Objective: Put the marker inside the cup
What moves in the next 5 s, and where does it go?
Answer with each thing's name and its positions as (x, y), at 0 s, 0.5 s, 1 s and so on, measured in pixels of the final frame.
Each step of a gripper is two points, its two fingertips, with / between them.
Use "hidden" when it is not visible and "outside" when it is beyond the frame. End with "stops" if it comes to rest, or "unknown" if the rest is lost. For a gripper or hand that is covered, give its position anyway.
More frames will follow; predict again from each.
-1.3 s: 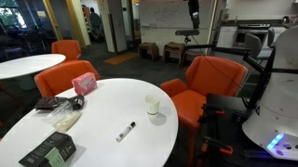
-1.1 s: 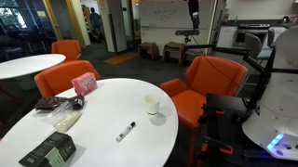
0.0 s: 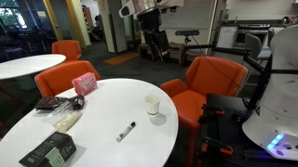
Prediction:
white marker with black cap: (126, 132) (126, 132) (126, 132) (126, 132) (126, 132) (126, 132) (126, 132) (126, 132) (126, 132) (125, 128) (138, 105)
gripper: (154, 55)/(164, 60) (140, 73)/(155, 79) (137, 84)/(152, 89) (137, 84)/(152, 89) (130, 94)/(145, 100) (127, 107)/(141, 112) (124, 117)/(138, 122) (127, 123)/(136, 127) (129, 127)/(131, 128) (128, 125)/(131, 126) (142, 100)/(145, 102)

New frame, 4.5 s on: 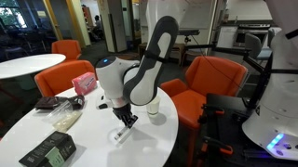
white marker with black cap: (124, 130) (138, 107) (149, 88) (153, 84) (152, 87) (152, 91) (152, 95) (152, 99) (152, 102) stops
gripper: (127, 125)/(130, 127) (141, 102)/(144, 103) (152, 81)/(155, 82) (156, 75)/(158, 76) (154, 82)/(157, 83) (154, 84)/(156, 84) (153, 85)/(157, 87) (141, 85)/(153, 89) (135, 85)/(149, 87) (132, 88)/(148, 90) (135, 82)/(152, 85)

